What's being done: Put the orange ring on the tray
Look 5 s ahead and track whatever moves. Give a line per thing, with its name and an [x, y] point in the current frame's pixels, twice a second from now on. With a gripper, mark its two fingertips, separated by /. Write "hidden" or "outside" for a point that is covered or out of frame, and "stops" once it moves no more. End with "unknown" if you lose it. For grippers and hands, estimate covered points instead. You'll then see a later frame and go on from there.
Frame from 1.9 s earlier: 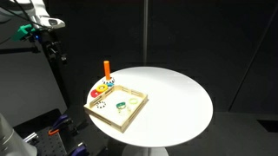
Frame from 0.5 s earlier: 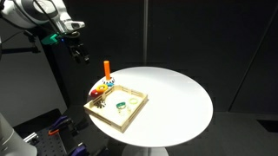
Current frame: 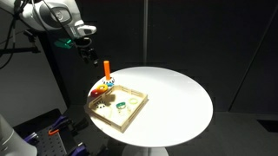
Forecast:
gripper: [96, 67]/[89, 65] [97, 67]/[89, 65] [100, 72]/[92, 68] [100, 77]/[92, 73] [101, 82]/[93, 78] [101, 84]/[93, 79] [101, 85]/[93, 81] [103, 86]/[95, 82] [103, 86]/[95, 82] [103, 87]/[95, 83] [102, 87]/[98, 85]

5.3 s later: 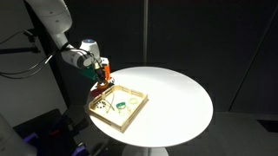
orange ring: [103, 85] [104, 82] [103, 92] [102, 97] [101, 100] [101, 102] stops
black and white striped ring: [101, 104] [101, 104] [100, 105] [101, 107] [101, 109] stops
clear ring with beads: [124, 111] [124, 111] [124, 111] [126, 112] [128, 112] stops
gripper: [101, 84]/[100, 83] [102, 81]/[101, 81] [101, 93]/[100, 92] [100, 96]/[99, 95] [99, 98]/[98, 97] [100, 101]/[96, 94] [99, 97]/[95, 88] [95, 92]/[90, 83] [94, 91]/[88, 82] [96, 87]/[90, 80] [95, 80]/[89, 74]

